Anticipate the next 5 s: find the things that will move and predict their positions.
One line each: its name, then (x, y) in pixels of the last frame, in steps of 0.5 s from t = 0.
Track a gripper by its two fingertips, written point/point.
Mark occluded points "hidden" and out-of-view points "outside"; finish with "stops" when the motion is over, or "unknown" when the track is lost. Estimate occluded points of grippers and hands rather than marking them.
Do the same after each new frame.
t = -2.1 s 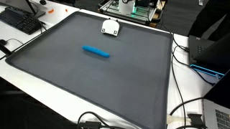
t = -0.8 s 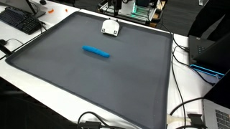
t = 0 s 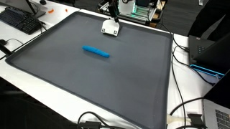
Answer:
white dough cutter: (110, 28) (110, 28) (110, 28) (110, 28) (110, 28) (108, 27) (106, 26) (105, 25) (105, 28) (106, 32) (107, 35)
gripper: (118, 15)/(117, 22) (117, 18)/(117, 24) (114, 21)/(115, 27) (113, 22)/(113, 28) (111, 26)/(111, 29) (109, 28)/(109, 28) (107, 27)/(107, 28) (104, 22)/(104, 22) (106, 18)/(107, 19) (108, 27)/(108, 27) (108, 36)/(108, 36)

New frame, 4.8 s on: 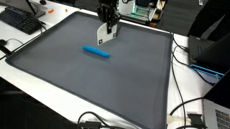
white dough cutter: (107, 34) (106, 36) (106, 39) (105, 43) (104, 47) (103, 50) (102, 53) (101, 54) (103, 53) (104, 51) (103, 48)
gripper: (108, 33)/(109, 33) (106, 38)/(107, 39) (106, 38)/(107, 39) (107, 41)/(108, 41) (105, 44)/(106, 44) (104, 48)/(105, 48) (103, 51)/(103, 51) (102, 51)/(103, 51) (105, 51)/(105, 51) (107, 49)/(108, 49) (105, 46)/(106, 46)

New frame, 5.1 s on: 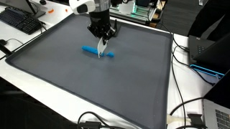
white dough cutter: (102, 47) (97, 45) (96, 46) (96, 48) (97, 50) (97, 50) (97, 51) (98, 51) (101, 51) (96, 47) (93, 45)
gripper: (103, 44)/(104, 44) (97, 41)/(98, 42) (97, 43)/(98, 44) (98, 46)/(99, 46) (98, 47)/(99, 47) (98, 48)/(99, 48) (99, 48)/(100, 48) (100, 48)/(100, 48) (102, 48)/(102, 48) (97, 45)/(98, 45) (93, 43)/(94, 43)

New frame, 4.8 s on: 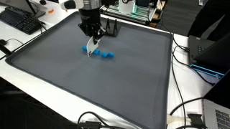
white dough cutter: (93, 45) (92, 45) (92, 47) (92, 48) (93, 49) (93, 49) (95, 48) (95, 47) (92, 44) (89, 42) (88, 45)
gripper: (94, 43)/(95, 44) (93, 43)/(93, 44) (93, 45)/(94, 45) (94, 46)/(94, 46) (94, 47)/(95, 47) (94, 47)/(95, 47) (96, 46)/(97, 46) (96, 45)/(97, 45) (94, 42)/(94, 42) (89, 40)/(90, 40) (89, 42)/(90, 42)

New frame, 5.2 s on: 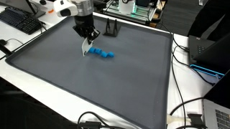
white dough cutter: (87, 46) (88, 46) (88, 47) (88, 47) (89, 41) (90, 35) (97, 31) (104, 28) (111, 24) stops
gripper: (89, 43)/(89, 44) (89, 45)/(90, 45) (90, 46)/(90, 46) (90, 45)/(91, 45) (92, 42)/(92, 43) (92, 34)/(92, 35) (100, 26)/(100, 26) (112, 24)/(112, 24) (112, 24)/(112, 24) (114, 24)/(114, 25) (111, 24)/(111, 24)

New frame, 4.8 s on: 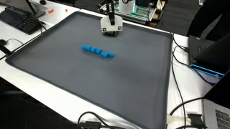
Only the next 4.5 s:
gripper: (113, 24)/(113, 25) (110, 24)/(110, 24) (111, 25)/(111, 25) (110, 26)/(110, 26) (111, 28)/(111, 28) (111, 28)/(111, 29) (110, 25)/(108, 28) (109, 10)/(109, 17) (107, 2)/(115, 7) outside/(119, 3)

